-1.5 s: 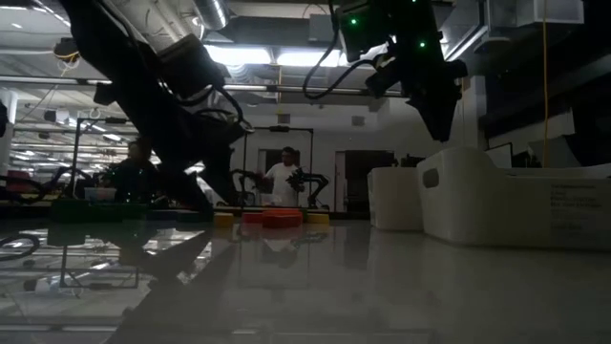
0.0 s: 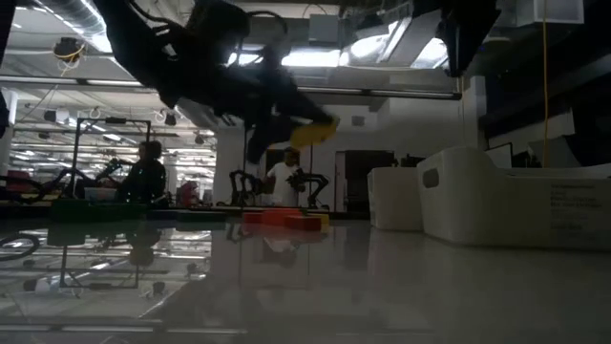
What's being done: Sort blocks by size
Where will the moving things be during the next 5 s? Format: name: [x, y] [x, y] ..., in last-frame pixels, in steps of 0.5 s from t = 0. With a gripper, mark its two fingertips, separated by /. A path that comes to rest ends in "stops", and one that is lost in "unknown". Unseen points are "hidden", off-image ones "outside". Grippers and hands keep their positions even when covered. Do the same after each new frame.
small yellow block: [314, 133] [343, 136] [372, 140] [390, 142] hidden hidden hidden hidden hidden hidden hidden
flat red block: [303, 223] [303, 223] [303, 223] [303, 223] [303, 223] [303, 223] [303, 223] [303, 223] [316, 224] [322, 212] [351, 163]
robot's left gripper: [323, 138]/[328, 128] [402, 111]/[409, 103] [400, 134]/[408, 127] [397, 139]/[407, 133] [358, 141]/[370, 128] [267, 117]/[275, 105] [226, 122]/[232, 107] [224, 121]/[229, 107] [224, 121]/[229, 107] [224, 122]/[229, 107] [211, 134]/[217, 122]
robot's right gripper: [464, 65]/[456, 72] [447, 63]/[440, 69] [442, 57]/[435, 67] [436, 54]/[430, 65] [388, 53]/[391, 67] [338, 97]/[350, 111] [301, 135]/[317, 144] [282, 185]/[302, 189] [293, 220]/[314, 218] [300, 217]/[308, 217] [364, 145]/[369, 147]

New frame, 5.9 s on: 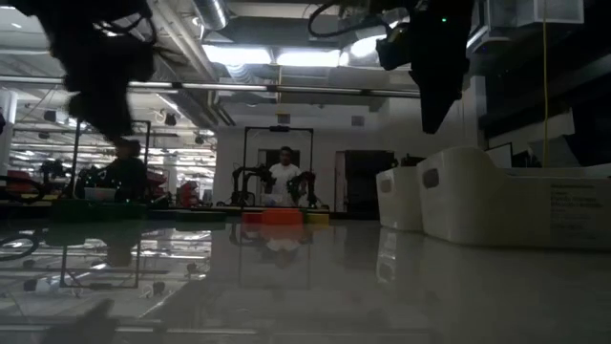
large dark green block: [74, 211] [74, 211] [74, 211] [74, 211] [80, 208] [175, 152] [247, 95] [262, 62] [277, 28] [284, 14] [285, 13]
robot's left gripper: [126, 145]/[133, 135] [71, 174]/[84, 170] [61, 190]/[72, 193] [71, 200]/[81, 206] [67, 211]/[72, 216] [171, 186]/[179, 178] [275, 82]/[278, 62] [284, 39]/[283, 14] [286, 26]/[284, 0] [290, 26]/[289, 2] [291, 24]/outside
robot's right gripper: [427, 127]/[430, 129] [421, 126]/[425, 128] [421, 126]/[425, 128] [421, 126]/[425, 128] [434, 128]/[435, 129] [448, 129]/[445, 129] [336, 80]/[336, 79] [293, 28]/[296, 31] [281, 7]/[283, 11] stops

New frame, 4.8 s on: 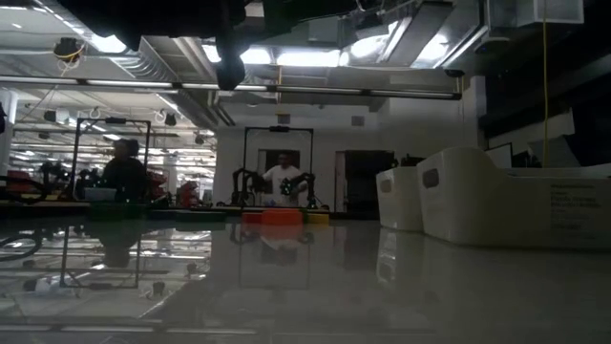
large dark green block: [284, 14] [286, 11] [287, 8] [329, 34] [425, 84] [481, 109] hidden hidden hidden hidden hidden
dark green block: [106, 213] [106, 213] [106, 213] [106, 213] [106, 213] [106, 213] [106, 213] [106, 213] [117, 213] [143, 214] [159, 214]
robot's left gripper: [290, 26]/[289, 2] [292, 21]/outside [291, 21]/outside [287, 39]/[284, 2] [273, 88]/[272, 60] [248, 133]/[251, 112] [156, 176]/[162, 172] [110, 186]/[123, 188] [93, 204]/[106, 209] [121, 204]/[134, 206] [163, 193]/[175, 194]
robot's right gripper: [281, 12]/[285, 14] [275, 5]/[282, 9] [277, 4]/[280, 5] [297, 33]/[296, 33] [473, 79]/[457, 92] [499, 101]/[479, 116] [491, 100]/[468, 118] [479, 96]/[458, 116] stops

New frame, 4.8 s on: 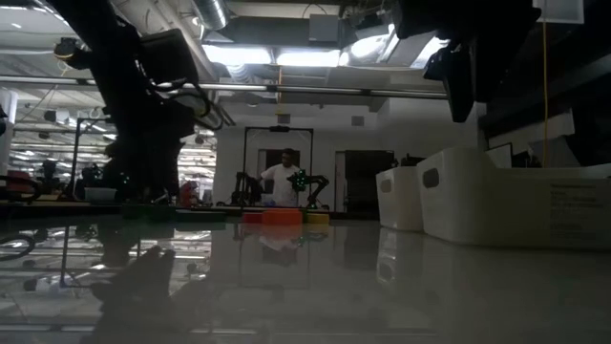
dark green block: [159, 214] [158, 214] [161, 213] [242, 115] [257, 62] [272, 9] [273, 10] [276, 12] [282, 16] [290, 19] [316, 45]
robot's left gripper: [162, 194]/[174, 194] [156, 209]/[166, 213] [164, 216]/[170, 218] [245, 139]/[248, 119] [284, 36]/[278, 7] [282, 11]/outside [284, 14]/outside [283, 18]/outside [289, 25]/outside [292, 36]/[286, 10] [299, 62]/[295, 29]
robot's right gripper: [479, 96]/[457, 116] [479, 96]/[457, 116] [442, 96]/[426, 112] [323, 15]/[306, 26] outside outside outside outside [285, 8]/[280, 10] [284, 15]/[279, 17] [301, 30]/[294, 33]

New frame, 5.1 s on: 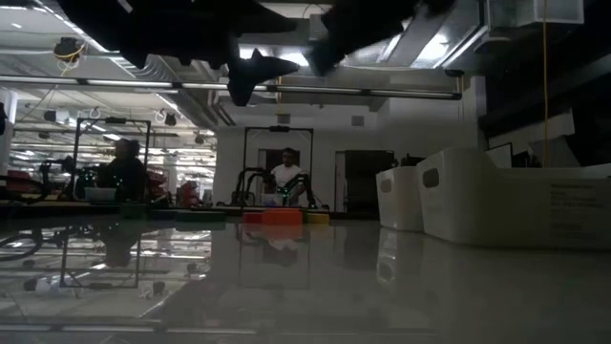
dark green block: [326, 56] [480, 103] [485, 111] hidden hidden hidden hidden hidden hidden hidden hidden
green block: [134, 211] [134, 211] [134, 211] [134, 211] [134, 211] [134, 211] [134, 211] [137, 210] [198, 146] [235, 40] [246, 26]
robot's left gripper: [298, 67]/[294, 32] [281, 121]/[285, 99] [220, 168]/[228, 161] [155, 189]/[156, 191] [144, 195]/[147, 199] [135, 205]/[138, 210] [130, 217]/[131, 221] [138, 213]/[139, 211] [199, 159]/[199, 141] [244, 54]/[232, 24] [258, 22]/outside
robot's right gripper: [317, 49]/[310, 52] [487, 106]/[474, 113] [497, 115]/[485, 121] [480, 120]/[467, 127] [481, 119]/[467, 127] [480, 119]/[467, 127] [480, 119]/[466, 127] [414, 101]/[402, 113] [294, 16]/[284, 27] [252, 17]/[246, 20] outside/[233, 1]

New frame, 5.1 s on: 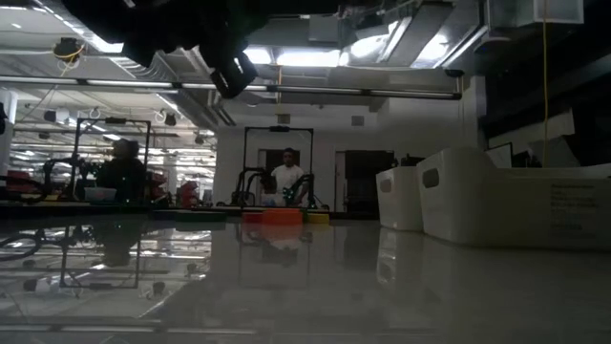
green block: [248, 23] [266, 32] [356, 65] [412, 94] [467, 124] [523, 153] [527, 175] stops
flat dark green block: [201, 217] [201, 217] [201, 217] [201, 217] [201, 217] [201, 217] [201, 217] [202, 217] [221, 202] [306, 125] [353, 76]
robot's left gripper: [260, 18]/outside [270, 42]/[257, 4] [277, 68]/[265, 36] [270, 118]/[264, 99] [245, 163]/[247, 160] [207, 194]/[211, 195] [187, 212]/[191, 215] [188, 218]/[191, 222] [202, 218]/[203, 219] [296, 131]/[297, 124] [355, 75]/[353, 60]
robot's right gripper: [239, 0]/[230, 4] [238, 14]/[234, 16] [352, 60]/[343, 66] [509, 89]/[493, 99] [524, 123]/[503, 128] [547, 119]/[522, 124] [532, 118]/[508, 121] [482, 66]/[469, 69] [446, 44]/[440, 45] [431, 99]/[431, 98] [374, 74]/[366, 71]

